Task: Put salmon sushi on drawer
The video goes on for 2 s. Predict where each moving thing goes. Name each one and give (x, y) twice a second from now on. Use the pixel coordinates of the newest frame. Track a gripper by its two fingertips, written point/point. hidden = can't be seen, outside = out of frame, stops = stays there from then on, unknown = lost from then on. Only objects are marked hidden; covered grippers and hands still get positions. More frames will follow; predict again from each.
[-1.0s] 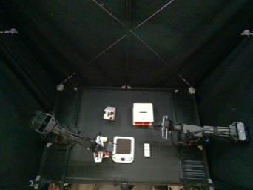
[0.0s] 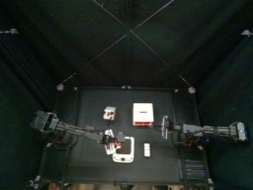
salmon sushi: (117, 145) (128, 126) (138, 112) (141, 110) (143, 110)
left gripper: (119, 147)/(118, 142) (130, 127)/(128, 123) (141, 112)/(137, 109) (143, 111)/(140, 108) (145, 112)/(141, 108)

